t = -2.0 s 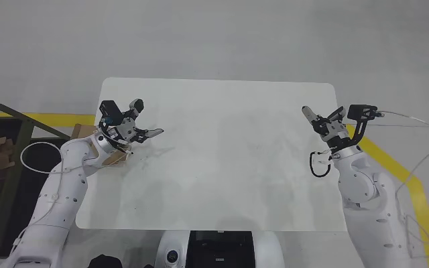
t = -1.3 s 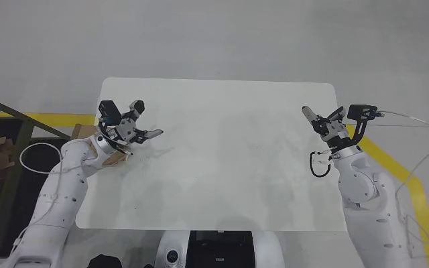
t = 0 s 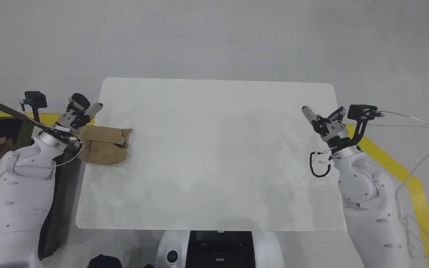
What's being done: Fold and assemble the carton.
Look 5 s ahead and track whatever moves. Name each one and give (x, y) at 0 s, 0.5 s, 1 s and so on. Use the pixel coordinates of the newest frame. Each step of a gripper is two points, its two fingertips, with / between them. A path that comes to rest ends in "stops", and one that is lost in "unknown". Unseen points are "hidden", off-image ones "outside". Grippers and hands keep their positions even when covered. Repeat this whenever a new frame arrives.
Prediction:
brown cardboard carton: (103, 143) (103, 143) (103, 143) (103, 143) (103, 143) (103, 143) (103, 143) (103, 136) (106, 125) (130, 116) (161, 111)
robot's left gripper: (83, 96)/(101, 105) (78, 103)/(84, 97) (34, 113)/(29, 94) (33, 135)/(29, 112) (52, 143)/(59, 124) (68, 146)/(79, 129) (77, 141)/(84, 130) (77, 125)/(77, 125) (70, 107)/(70, 107) (102, 92)/(102, 92) (132, 75)/(132, 74)

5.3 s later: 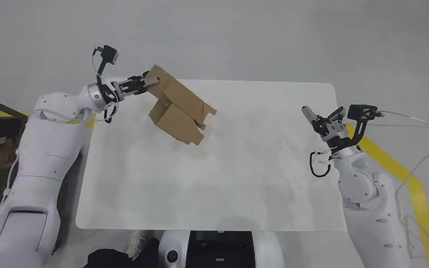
brown cardboard carton: (180, 107) (203, 134) (214, 152) (214, 153) (214, 153) (214, 153) (215, 155) (216, 159) (219, 164) (221, 166) (221, 167)
robot's left gripper: (160, 78)/(160, 78) (195, 106)/(195, 106) (208, 120)/(208, 121) (208, 120)/(208, 120) (208, 120)/(208, 120) (208, 120)/(208, 120) (211, 122)/(211, 122) (214, 125)/(215, 125) (221, 130)/(222, 130) (224, 130)/(224, 130) (227, 134)/(227, 134)
robot's right gripper: (302, 108)/(332, 107) (302, 108)/(332, 107) (302, 108)/(332, 107) (302, 108)/(332, 107) (302, 108)/(332, 107) (302, 108)/(332, 107) (299, 110)/(329, 108) (266, 134)/(287, 122) (251, 150)/(259, 138) (253, 144)/(259, 135) (238, 160)/(242, 145)

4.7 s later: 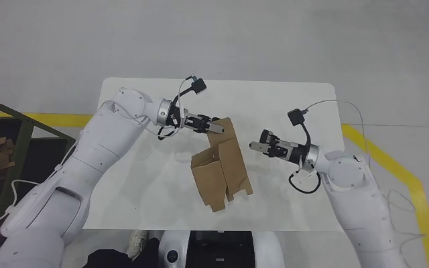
brown cardboard carton: (221, 166) (221, 168) (223, 171) (224, 172) (224, 172) (227, 170) (232, 155) (238, 137) (241, 124) (243, 116) (248, 114)
robot's left gripper: (224, 130)/(225, 130) (227, 132)/(227, 132) (230, 135)/(230, 135) (231, 135)/(231, 136) (231, 136)/(231, 136) (229, 131)/(230, 135) (206, 114)/(206, 121) (206, 124)/(206, 126) (206, 125)/(206, 126) (214, 120)/(214, 114) (216, 115)/(214, 102)
robot's right gripper: (251, 146)/(257, 136) (236, 165)/(237, 148) (236, 164)/(232, 152) (229, 162)/(228, 157) (227, 162)/(227, 161) (229, 158)/(229, 158) (241, 134)/(241, 134) (251, 117)/(250, 117) (251, 117)/(251, 117) (254, 109)/(254, 109) (257, 111)/(257, 112)

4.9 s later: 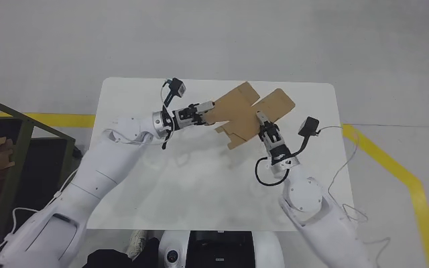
brown cardboard carton: (247, 114) (249, 113) (247, 113) (247, 112) (236, 128) (229, 142) (227, 148) (230, 146) stops
robot's left gripper: (215, 115)/(213, 103) (223, 116)/(221, 102) (227, 110)/(227, 103) (226, 105)/(226, 105) (218, 116)/(218, 116) (211, 132)/(211, 132) (209, 137)/(209, 137) (213, 134)/(213, 134) (215, 136)/(215, 136) stops
robot's right gripper: (258, 111)/(258, 111) (260, 111)/(260, 111) (256, 111)/(256, 111) (258, 107)/(258, 112) (276, 104)/(274, 118) (268, 138)/(264, 136) (266, 142)/(262, 142) (259, 149)/(254, 148) (258, 154)/(250, 153) (248, 158)/(245, 157) (245, 159)/(244, 158)

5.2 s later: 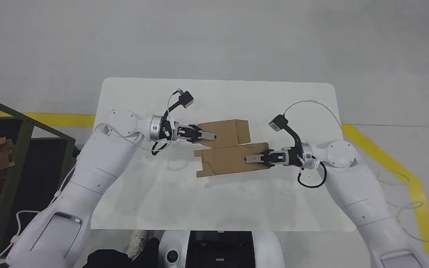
robot's left gripper: (216, 137)/(216, 137) (212, 136)/(215, 136) (205, 136)/(207, 137) (203, 137)/(203, 141) (207, 134)/(211, 137) (207, 134)/(213, 137) (208, 137)/(215, 137) (207, 137)/(213, 136) (210, 136)/(210, 136) (211, 137)/(211, 137) (213, 143)/(213, 143)
robot's right gripper: (244, 159)/(244, 159) (246, 158)/(246, 158) (249, 157)/(249, 157) (246, 157)/(246, 157) (243, 159)/(243, 159) (241, 161)/(241, 160) (241, 161)/(241, 160) (242, 160)/(242, 160) (242, 160)/(242, 160) (252, 151)/(252, 151) (270, 157)/(253, 156)

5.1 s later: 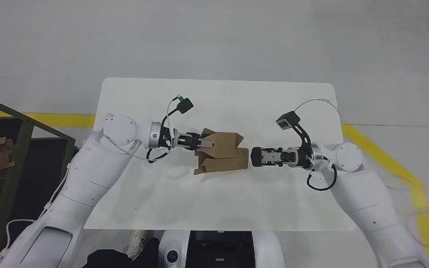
brown cardboard carton: (221, 151) (224, 156) (228, 156) stops
robot's left gripper: (214, 145)/(214, 145) (218, 150)/(218, 150) (216, 149)/(217, 149) (216, 148)/(216, 148) (217, 148)/(217, 149) (217, 148)/(217, 148) (210, 146)/(215, 149) (211, 147)/(210, 156) (218, 145)/(217, 153) (224, 148)/(226, 157) (217, 143)/(215, 152)
robot's right gripper: (264, 157)/(249, 156) (251, 152)/(238, 153) (251, 141)/(235, 148) (238, 148)/(232, 150) (234, 148)/(230, 149) (231, 148)/(231, 148) (231, 147)/(231, 147) (227, 148)/(227, 148) (225, 150)/(225, 150) (225, 151)/(225, 151) (231, 147)/(231, 147)

